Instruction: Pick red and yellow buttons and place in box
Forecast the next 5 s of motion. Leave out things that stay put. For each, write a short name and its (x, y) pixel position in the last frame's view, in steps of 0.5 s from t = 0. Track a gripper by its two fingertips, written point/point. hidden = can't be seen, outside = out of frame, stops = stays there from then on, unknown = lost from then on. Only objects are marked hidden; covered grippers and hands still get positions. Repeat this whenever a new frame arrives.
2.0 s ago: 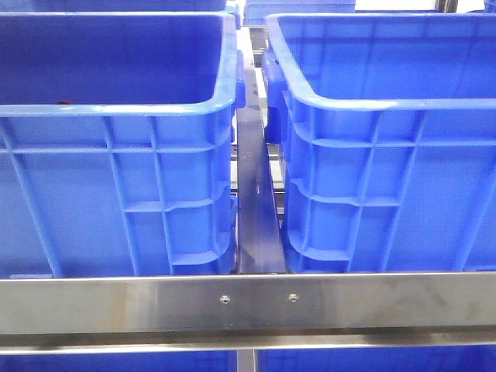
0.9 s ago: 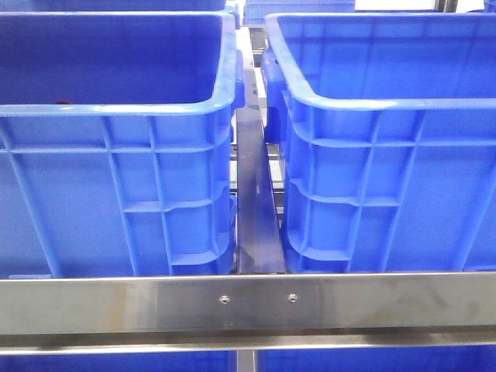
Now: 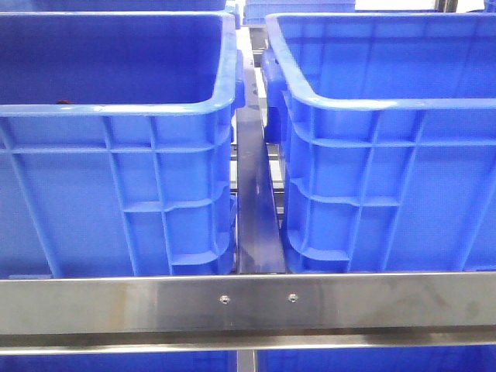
red push button: (48, 130) (48, 130) (48, 130) (48, 130) hidden hidden (57, 97) (111, 45) (218, 18) (293, 11) (292, 11)
left gripper: outside outside (0, 89)/(17, 70) (7, 112)/(41, 94) (23, 139)/(64, 124) (37, 142)/(63, 129) (48, 108)/(65, 93) (101, 62)/(117, 44) (203, 45)/(217, 27) (273, 46)/(287, 26) (271, 46)/(285, 26)

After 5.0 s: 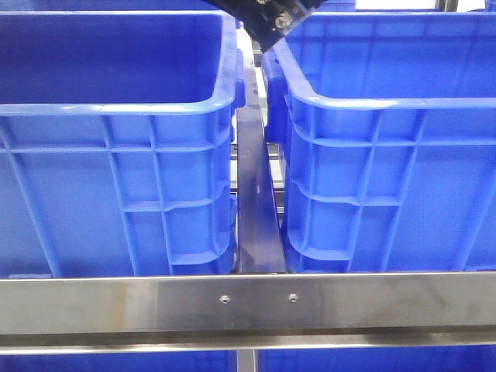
red push button: (292, 11) (292, 11) (292, 11) (292, 11) (292, 11) (292, 11) (292, 11) (293, 6) (293, 6) (293, 6) (336, 4)
left gripper: (271, 46)/(285, 26) (271, 46)/(285, 26) (271, 46)/(285, 26) (271, 46)/(285, 26) (271, 46)/(285, 26) (271, 46)/(285, 26) (271, 46)/(285, 26) (272, 43)/(286, 22) (272, 43)/(286, 22) (271, 42)/(290, 14) (262, 33)/(289, 1)

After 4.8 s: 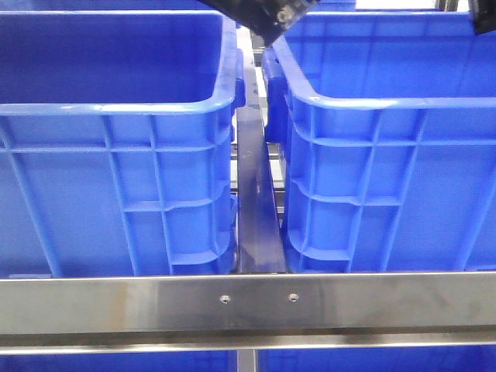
red push button: (294, 5) (398, 2) (447, 23) (413, 59) (403, 90) (402, 109) (401, 116) stops
left gripper: (271, 42)/(298, 2) (248, 21)/(275, 0) (253, 15)/(280, 0) stops
right gripper: outside outside (445, 0)/(468, 0) (402, 27)/(428, 30) (388, 63)/(412, 67) (384, 83)/(408, 87) (380, 90)/(407, 95) (398, 51)/(422, 54) (434, 8)/(455, 12) outside outside

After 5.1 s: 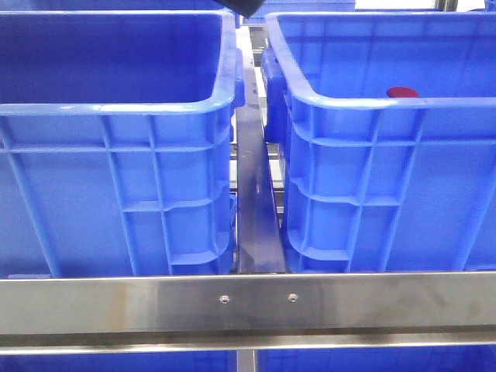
yellow push button: hidden hidden hidden hidden hidden hidden hidden hidden (124, 109) (154, 53) hidden
left gripper: (252, 13)/(279, 0) (157, 39)/(180, 28) (113, 66)/(140, 55) (105, 95)/(139, 83) (96, 124)/(138, 111) (101, 147)/(139, 135) (104, 154)/(137, 141) (110, 155)/(132, 143) (113, 132)/(130, 118) (136, 76)/(153, 59) (204, 23)/(219, 12)

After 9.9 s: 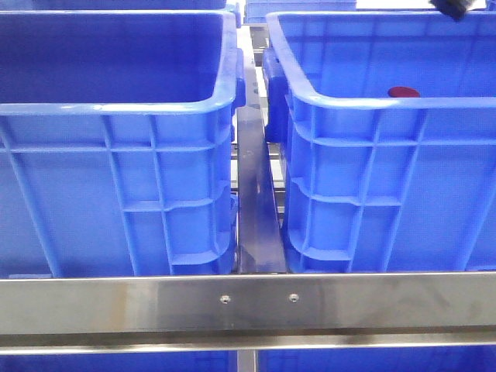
yellow push button: (457, 0) hidden hidden (474, 89) (477, 115) stops
right gripper: outside outside outside (458, 65)/(491, 69) (459, 90)/(493, 93) (468, 63)/(494, 66) (477, 36)/(494, 39) outside outside outside outside

